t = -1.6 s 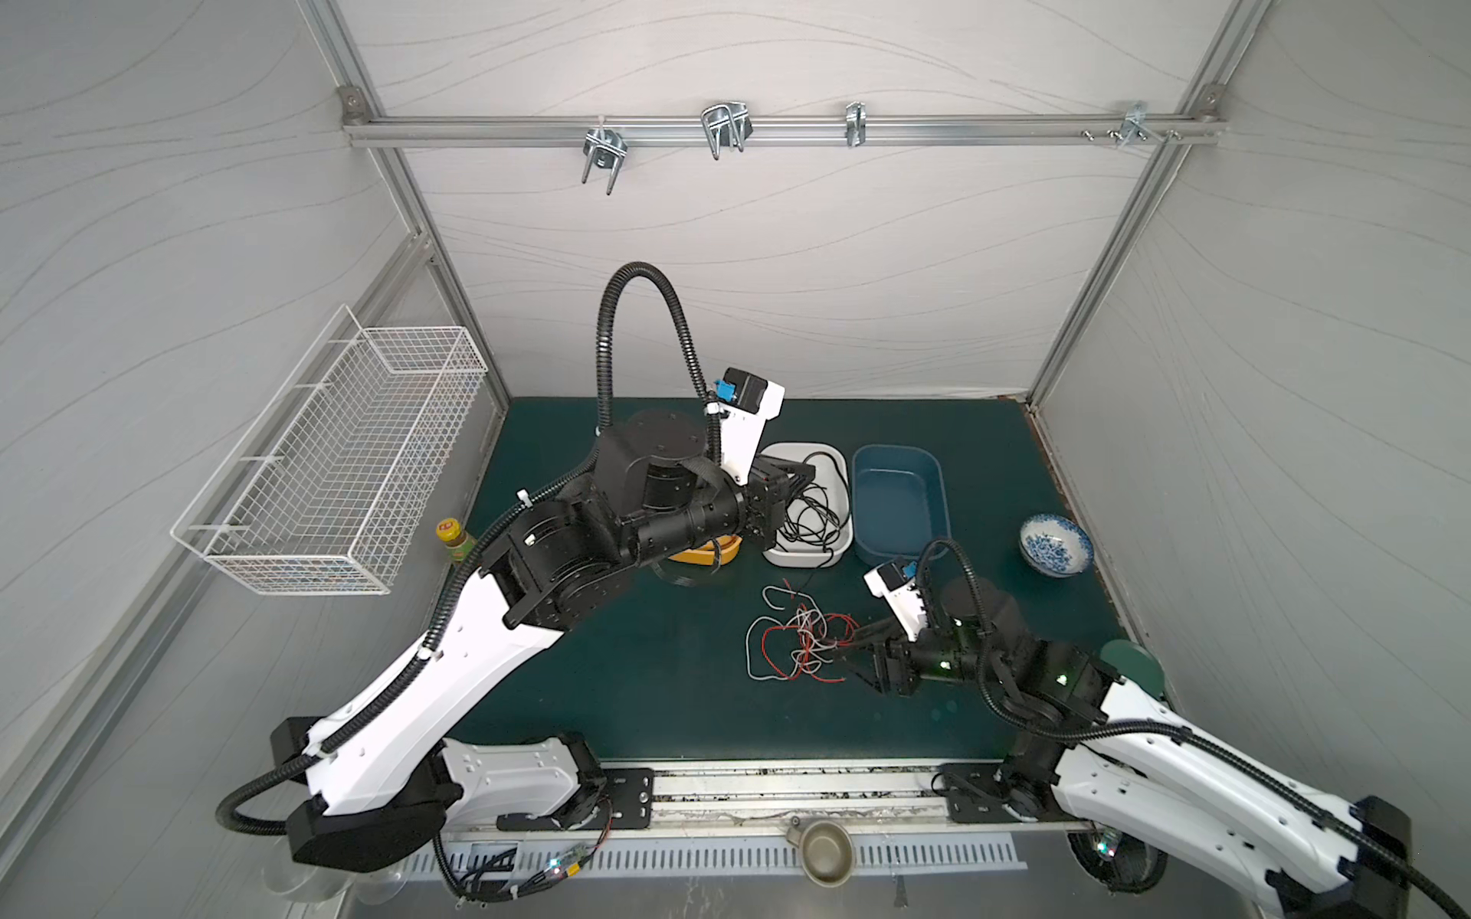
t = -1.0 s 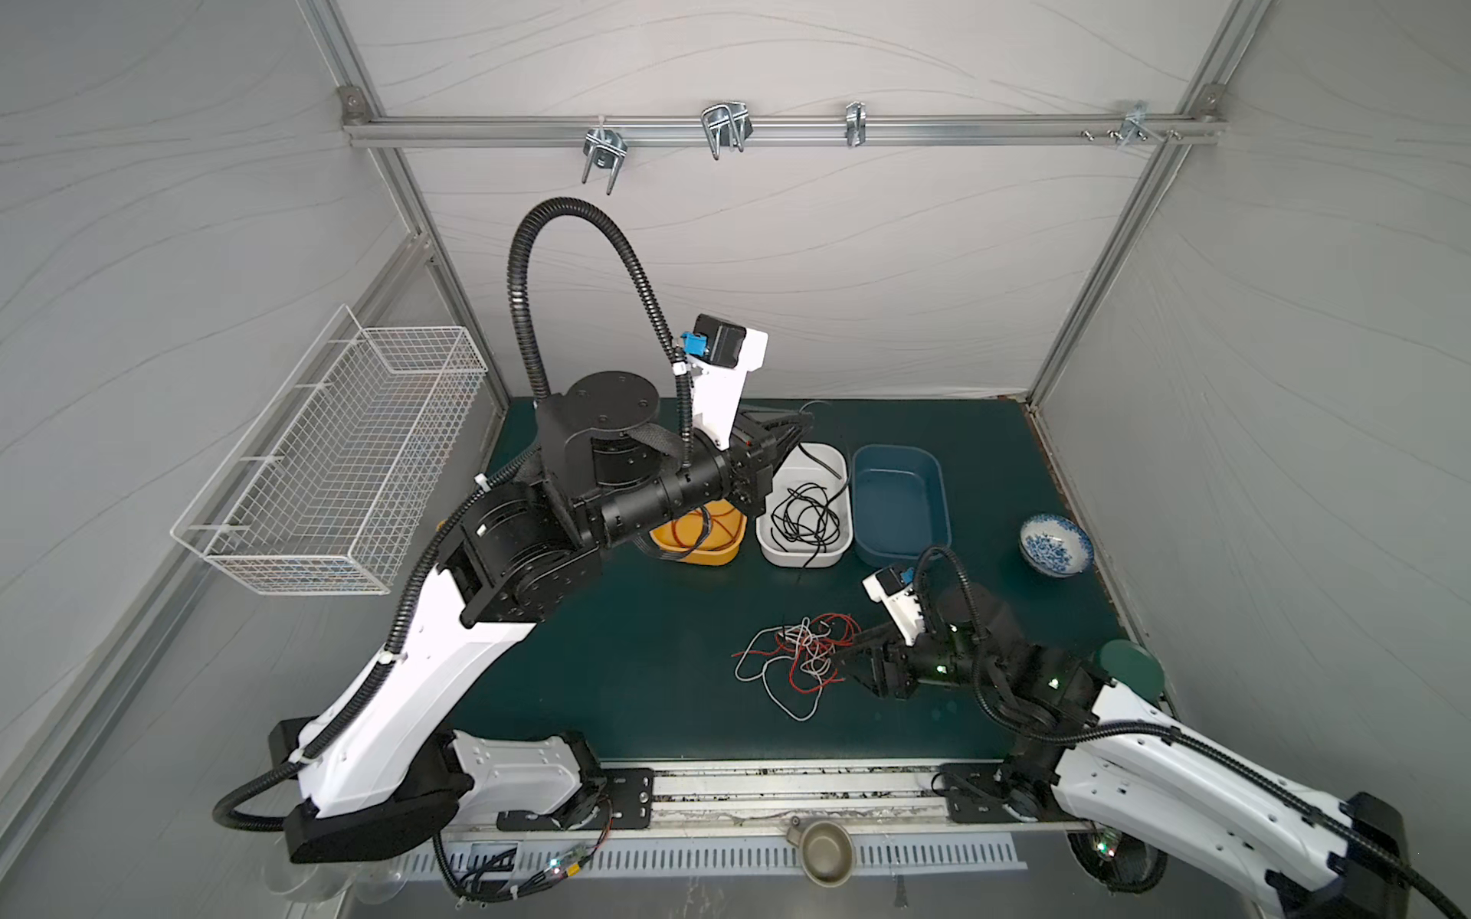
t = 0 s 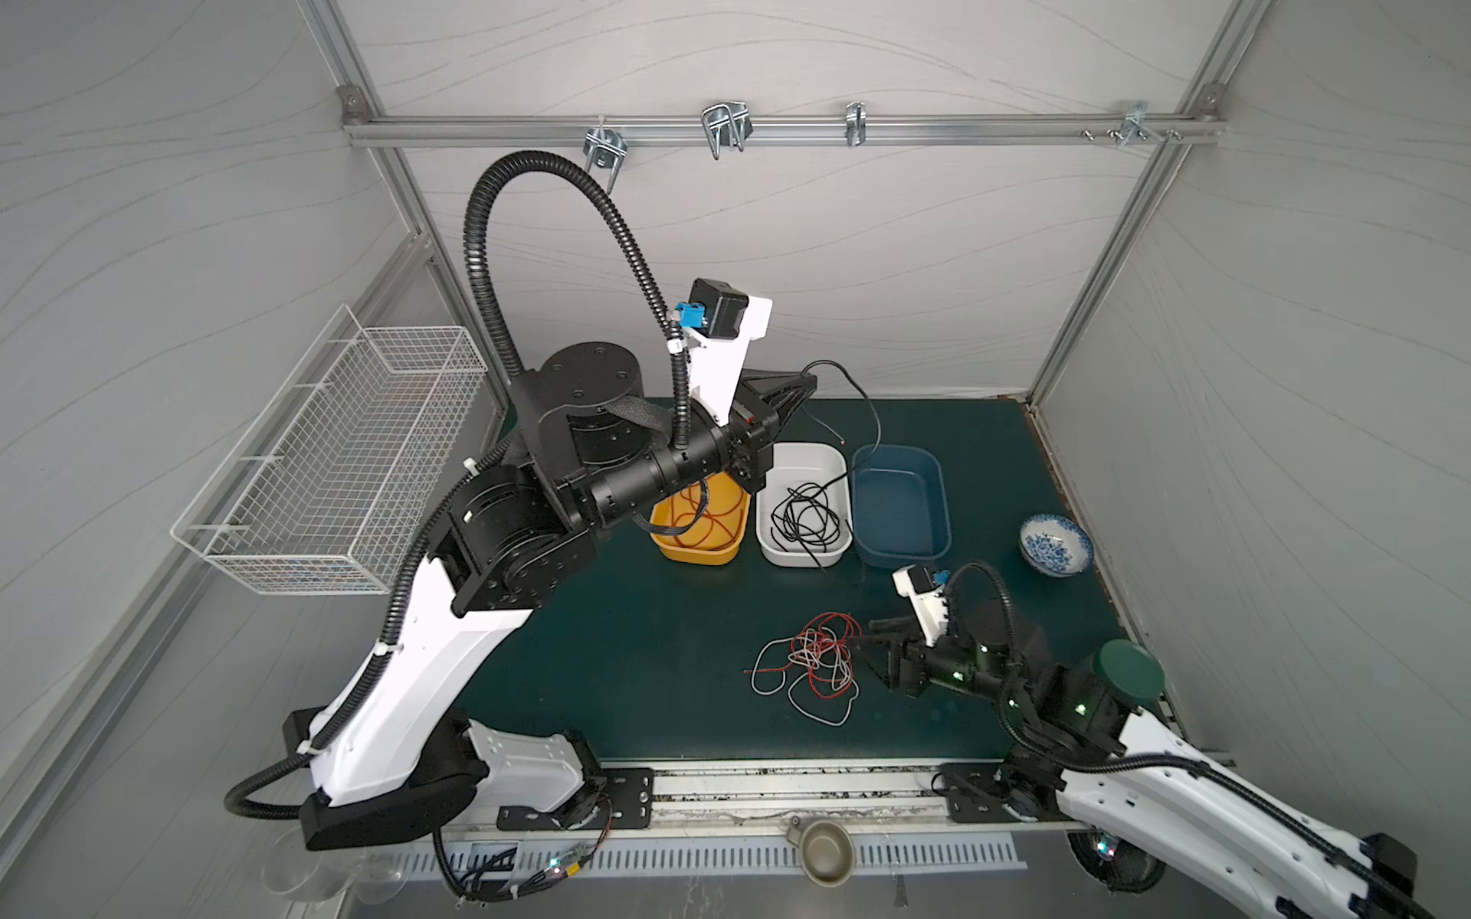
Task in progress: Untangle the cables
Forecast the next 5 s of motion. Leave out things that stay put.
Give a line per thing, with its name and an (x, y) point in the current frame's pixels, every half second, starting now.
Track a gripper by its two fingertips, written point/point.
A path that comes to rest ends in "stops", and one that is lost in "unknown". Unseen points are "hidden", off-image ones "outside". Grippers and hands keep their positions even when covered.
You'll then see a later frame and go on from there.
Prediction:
black cable: (839, 441) (827, 441) (816, 441) (812, 465) (810, 488) (808, 502) (804, 511) stops
left gripper: (816, 377)/(816, 384) (815, 377)/(816, 383) (814, 377)/(816, 382) (811, 417)/(815, 421) (808, 457)/(813, 461) (801, 479)/(805, 484) (788, 489)/(793, 493) (788, 495)/(797, 498) (792, 493)/(810, 500) (788, 475)/(810, 482) (768, 460)/(792, 468)
right gripper: (855, 632)/(862, 659) (905, 622)/(921, 666) (955, 613)/(981, 672) (969, 608)/(994, 673) (971, 607)/(995, 673) (970, 607)/(995, 673) (969, 606)/(995, 672) (967, 604)/(992, 671) (965, 604)/(991, 671) (963, 604)/(988, 671) (950, 604)/(973, 667)

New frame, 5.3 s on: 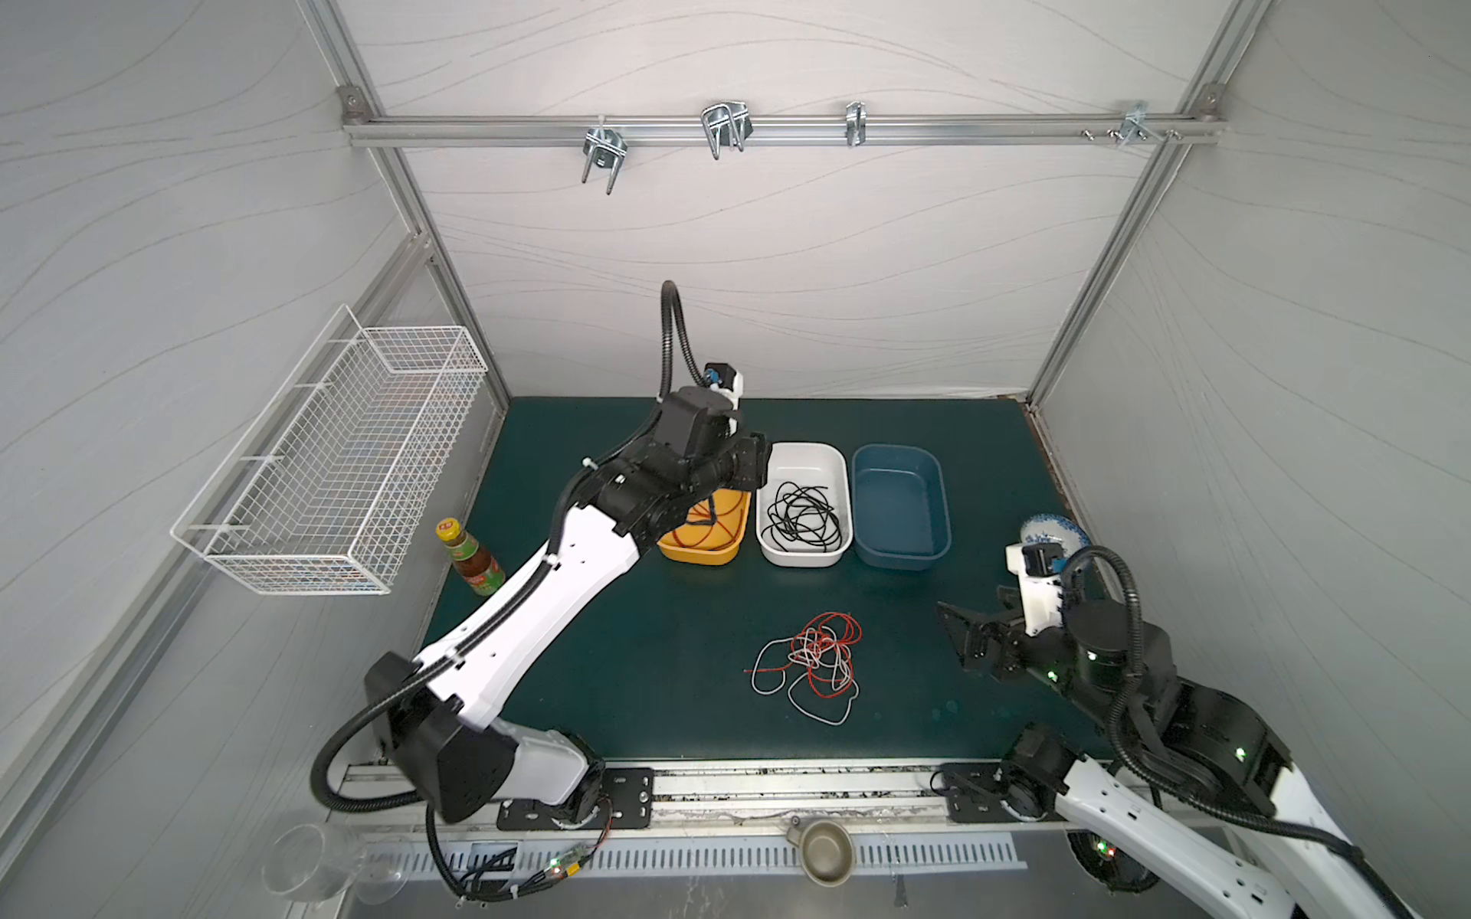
left gripper: (747, 455)/(772, 464) (694, 579)/(699, 611) (687, 597)/(687, 636) (692, 597)/(690, 639) (694, 597)/(691, 639) (713, 605)/(711, 643) (764, 627)/(762, 657) (791, 651)/(787, 672) (795, 656)/(794, 665) (780, 645)/(780, 652) (763, 604)/(763, 611)
right gripper: (938, 604)/(959, 662) (880, 634)/(892, 673) (825, 632)/(832, 669) (812, 632)/(821, 659) (819, 640)/(824, 654) (829, 635)/(830, 642) (826, 604)/(826, 611) (820, 602)/(821, 609) (819, 604)/(821, 613) (846, 616)/(848, 626) (872, 639)/(874, 647)

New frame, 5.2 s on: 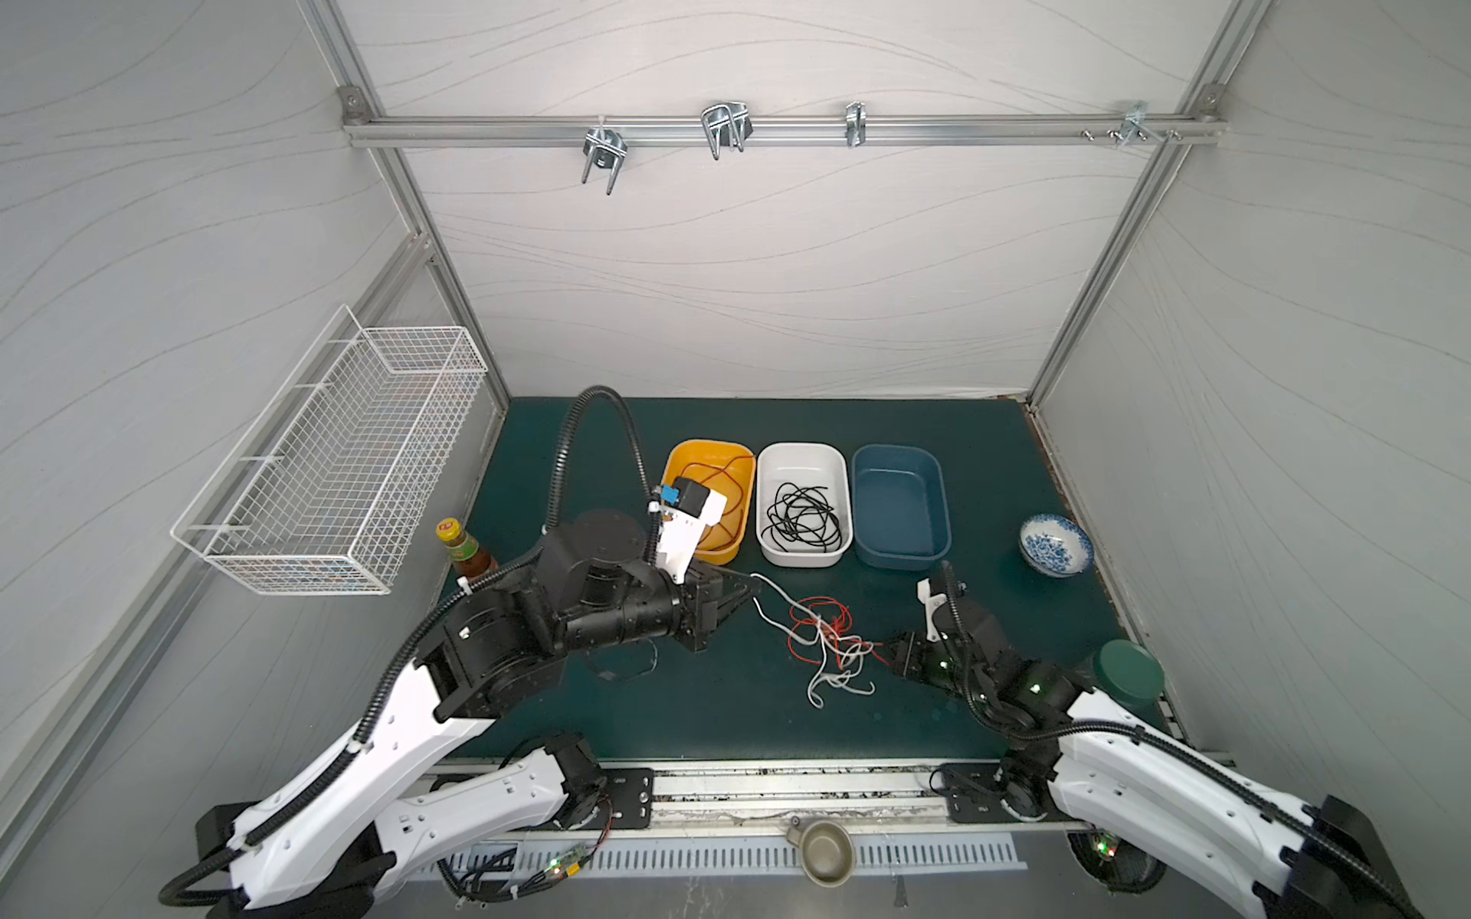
white cable: (811, 627) (809, 585) (806, 544) (801, 508) (816, 499) (836, 496) (834, 496) (825, 491) (834, 479) (871, 470) (915, 462)
white cable: (837, 662) (829, 653) (822, 645) (816, 638) (822, 634) (827, 630) (830, 628) (840, 628) (871, 634) (917, 639) (961, 639)
red cable: (818, 623) (818, 623) (818, 623) (819, 623) (819, 623) (818, 623) (818, 621) (819, 620) (821, 620) (831, 625) (853, 634)
left gripper: (756, 581)/(756, 588) (759, 535)/(759, 542) (763, 489)/(763, 496) (771, 453)/(771, 459) (801, 450)/(801, 457) (819, 447)/(819, 454) (814, 448)/(814, 455) (799, 441)/(799, 448) (804, 425)/(804, 432) (848, 419)/(848, 426) (901, 416)/(901, 423)
right gripper: (880, 650)/(883, 657) (885, 643)/(889, 655) (890, 635)/(896, 652) (887, 623)/(896, 648) (842, 605)/(854, 638) (806, 598)/(819, 631) (809, 589)/(820, 620) (837, 594)/(843, 614) (878, 601)/(880, 609) (914, 591)/(916, 597) (942, 586)/(942, 593)

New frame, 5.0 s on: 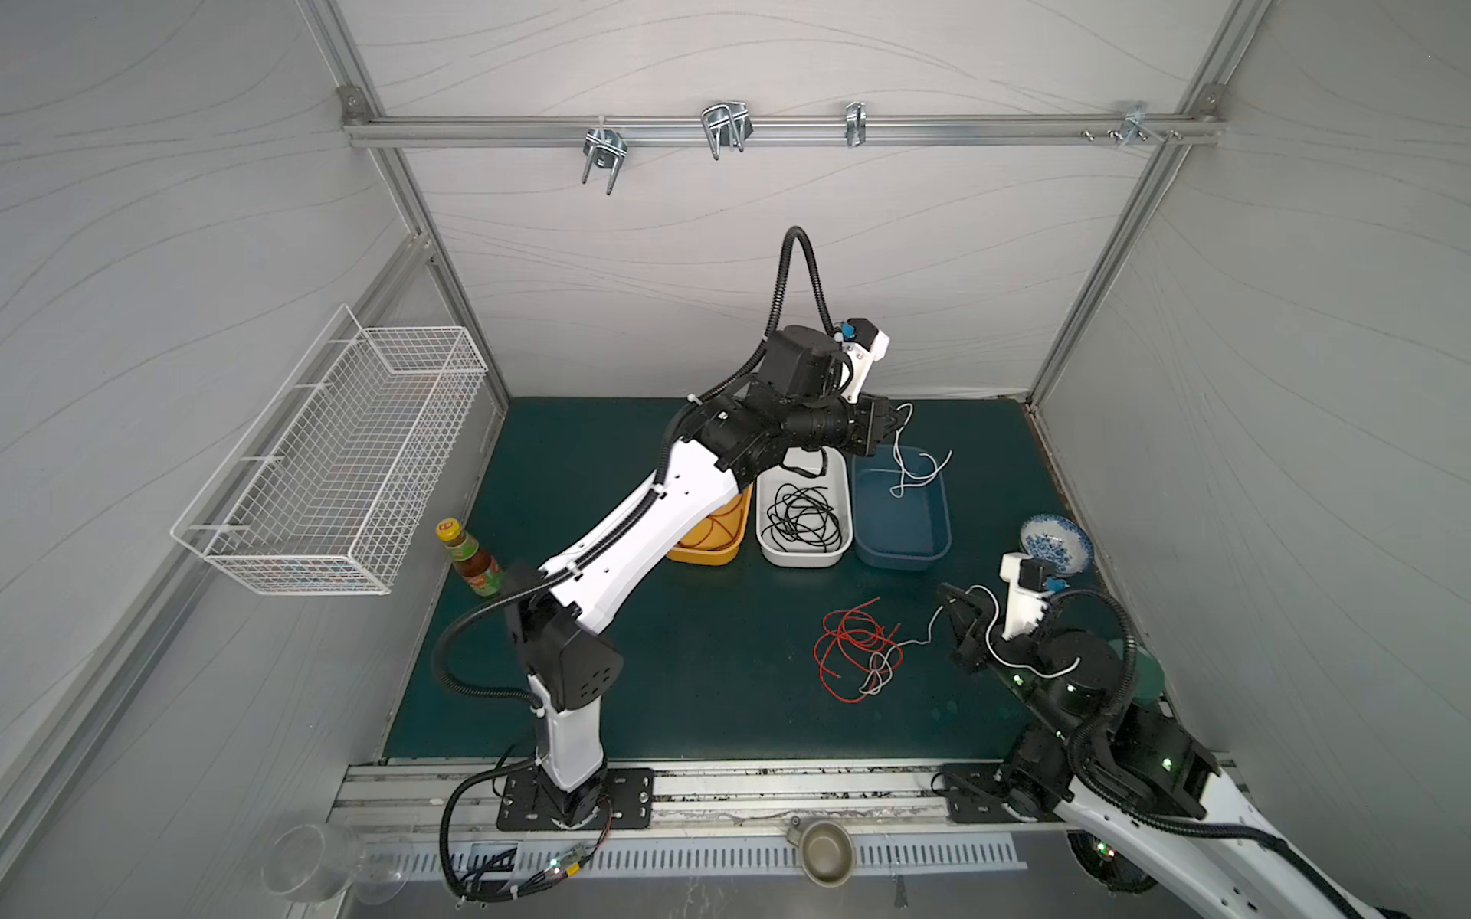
white cable: (915, 462) (904, 482) (903, 496) (899, 505) stops
white cable: (961, 639) (982, 650) (996, 655) (1001, 647) (1004, 632) (994, 596) (998, 537) (984, 502) (958, 462) (928, 450) (911, 477)
red cable: (853, 659) (876, 674) (907, 694) (920, 690) (937, 687) (928, 684) stops
left gripper: (901, 416)/(901, 423) (901, 442)/(901, 448) (895, 467)/(895, 474) (892, 476)/(889, 487) (895, 470)/(885, 491) (865, 461)/(856, 489) (813, 516)/(804, 548) (755, 566)/(745, 604) (714, 587)/(703, 632) (696, 579)/(685, 627) (696, 579)/(685, 627)
right gripper: (942, 586)/(942, 593) (947, 590)/(947, 597) (949, 590)/(949, 596) (949, 583)/(949, 590) (947, 569)/(947, 576) (949, 524)/(949, 531) (945, 471)/(945, 478) (944, 434)/(944, 441) (938, 408)/(938, 415) (917, 395)/(917, 402) (905, 443)/(905, 450)

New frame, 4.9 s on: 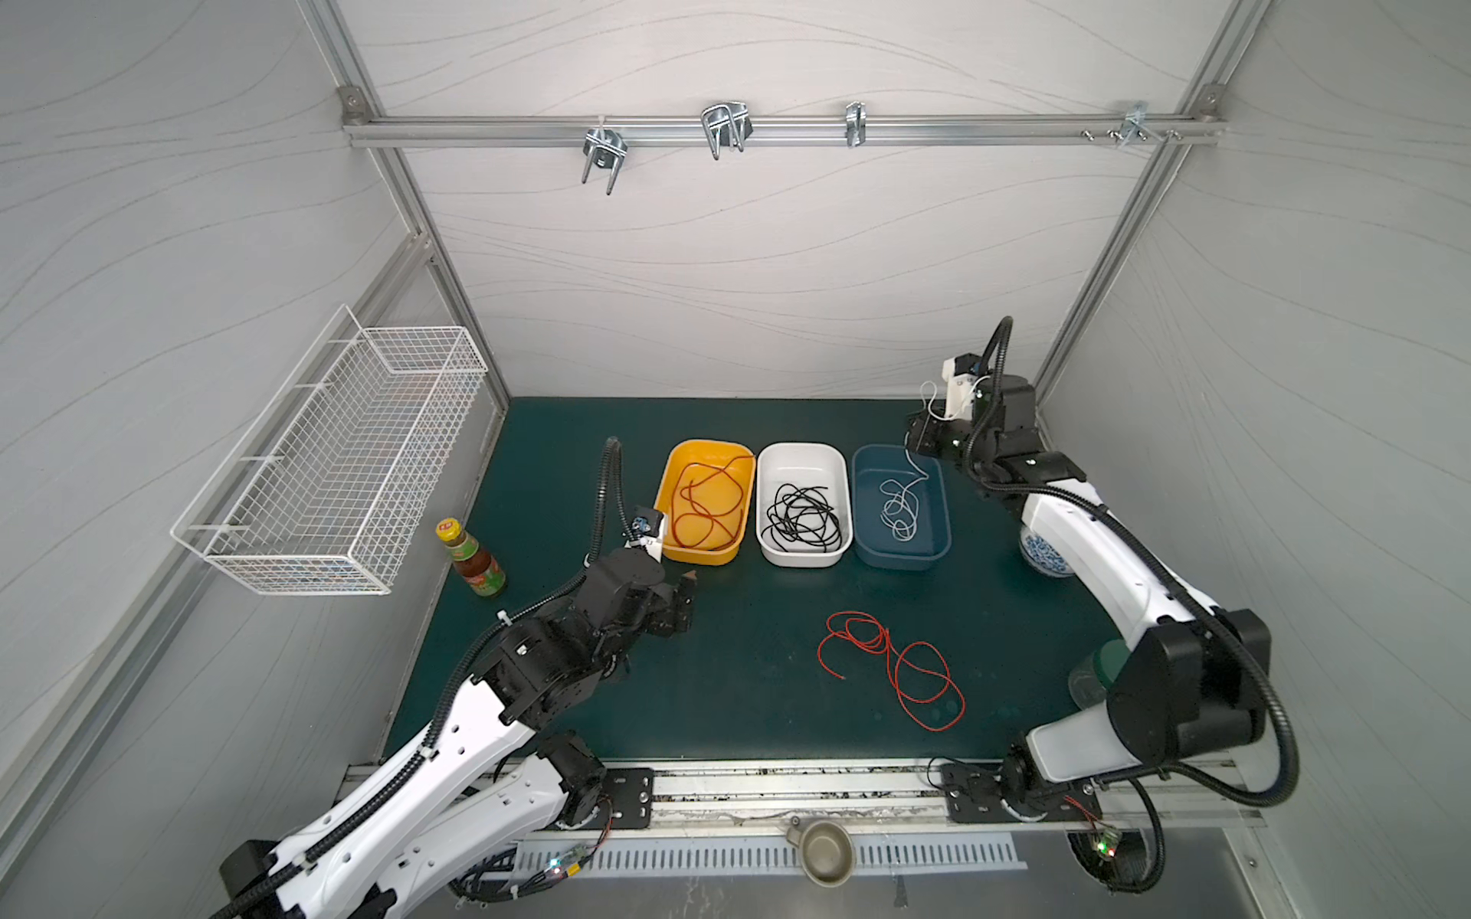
white cable: (915, 469) (901, 498) (898, 509) (895, 502) (887, 509) (885, 512) (895, 517) stops
right gripper: (908, 427)/(908, 434) (898, 481)/(898, 488) (891, 497)/(891, 504) (889, 487)/(889, 494) (889, 500)/(891, 510) (902, 505)/(907, 521) (918, 501)/(924, 522) (903, 493)/(911, 516) (887, 542)/(899, 572) (887, 643)/(899, 680) (889, 659)/(899, 696)

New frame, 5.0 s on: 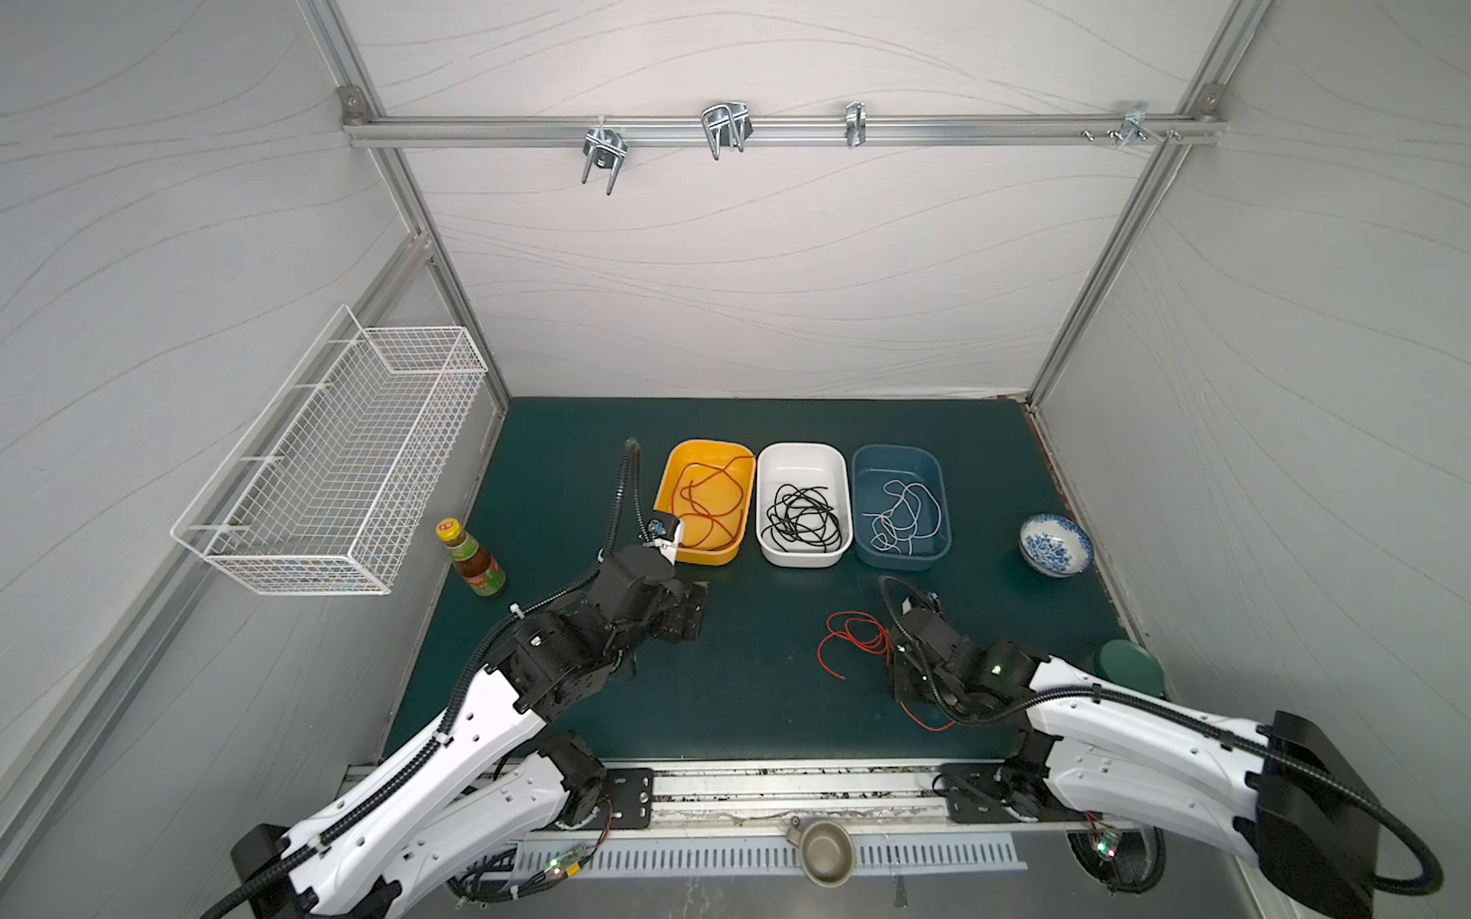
red cable: (924, 682) (924, 682) (924, 681) (929, 669) (941, 622) (910, 550) (787, 505) (720, 493) (707, 502) (703, 515) (703, 517)
left gripper: (708, 584)/(696, 632) (708, 584)/(696, 632) (708, 584)/(696, 632) (707, 584)/(695, 632) (697, 585)/(688, 634) (680, 592)/(673, 640) (666, 590)/(659, 639) (657, 585)/(652, 636) stops
right gripper: (890, 659)/(899, 696) (887, 662)/(894, 694) (887, 671)/(891, 686) (899, 668)/(901, 675) (931, 630)/(933, 637) (910, 556)/(912, 563) (781, 490)/(783, 497) (711, 464)/(713, 471) (695, 464)/(697, 471) (687, 490)/(690, 498) (687, 492)/(692, 503)

